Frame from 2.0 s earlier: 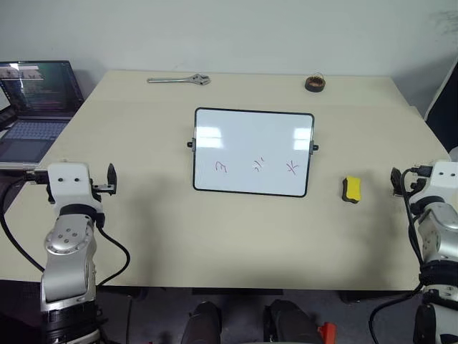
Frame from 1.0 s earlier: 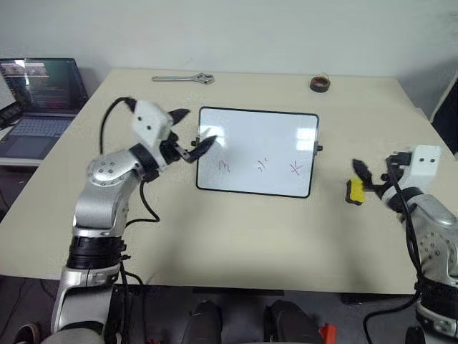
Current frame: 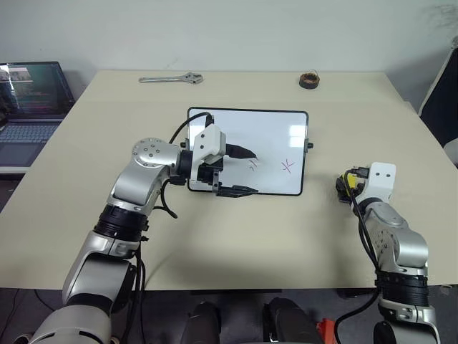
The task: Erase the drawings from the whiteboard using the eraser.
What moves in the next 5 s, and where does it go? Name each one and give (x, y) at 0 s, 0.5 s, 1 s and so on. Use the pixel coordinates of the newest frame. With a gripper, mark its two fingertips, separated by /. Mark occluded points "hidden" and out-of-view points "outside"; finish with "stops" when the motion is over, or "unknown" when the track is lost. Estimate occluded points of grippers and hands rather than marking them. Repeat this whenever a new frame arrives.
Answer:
yellow and black eraser: (347, 187) (354, 186) (308, 169) (290, 168) (296, 163) (298, 162) (301, 159) (289, 178) (294, 186) (291, 197) (268, 171)
left gripper: (257, 156)/(258, 191) (239, 158)/(245, 190) (220, 168)/(235, 196) (226, 172)/(239, 201) (226, 173)/(239, 202) (228, 175)/(240, 204) (225, 179)/(237, 209) (210, 178)/(224, 205) (161, 177)/(185, 196) (154, 182)/(180, 199) (162, 173)/(189, 193)
right gripper: (338, 178)/(360, 177) (344, 179)/(361, 178) (294, 166)/(313, 160) (282, 168)/(295, 159) (288, 165)/(301, 156) (290, 164)/(303, 154) (293, 161)/(306, 150) (281, 179)/(294, 170) (278, 186)/(294, 177) (273, 197)/(289, 188) (253, 171)/(267, 161)

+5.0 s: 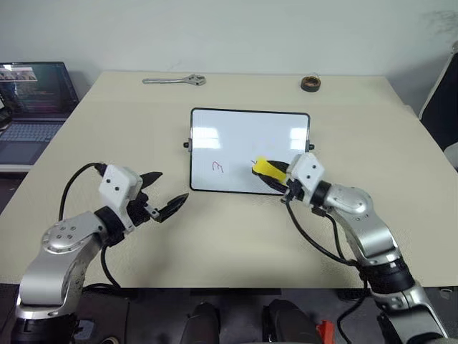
yellow and black eraser: (268, 171) (262, 162) (266, 151) (263, 166) (271, 162) (275, 160) (277, 182) (276, 200) (252, 179) (222, 155) (224, 157)
left gripper: (162, 173)/(189, 193) (178, 178)/(200, 203) (177, 175)/(200, 199) (182, 171)/(205, 193) (184, 171)/(206, 193) (169, 171)/(193, 191) (143, 170)/(171, 186) (138, 172)/(166, 187) (145, 170)/(172, 186) (155, 167)/(181, 185) (156, 171)/(182, 189)
right gripper: (253, 171)/(267, 161) (253, 164)/(261, 153) (258, 153)/(269, 142) (255, 168)/(266, 156) (262, 164)/(273, 152) (267, 161)/(278, 150) (265, 184)/(277, 172) (259, 203)/(273, 191) (238, 183)/(250, 171) (215, 159)/(221, 146) (216, 162)/(221, 149)

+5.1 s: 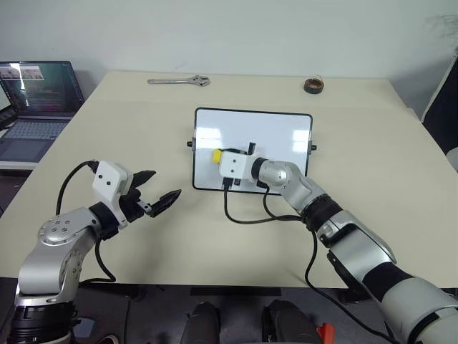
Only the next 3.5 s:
yellow and black eraser: (224, 158) (233, 151) (234, 173) (273, 163) (331, 179) (354, 180) (356, 183) (359, 185)
left gripper: (156, 172)/(182, 190) (158, 172)/(182, 190) (159, 173)/(184, 191) (199, 172)/(218, 195) (265, 176)/(274, 207) (284, 177)/(290, 211) (242, 168)/(258, 194) (150, 156)/(185, 165)
right gripper: (217, 163)/(221, 150) (225, 157)/(228, 143) (225, 179)/(225, 166) (264, 164)/(272, 153) (320, 174)/(335, 170) (344, 172)/(365, 171) (345, 165)/(378, 165) (346, 178)/(379, 175)

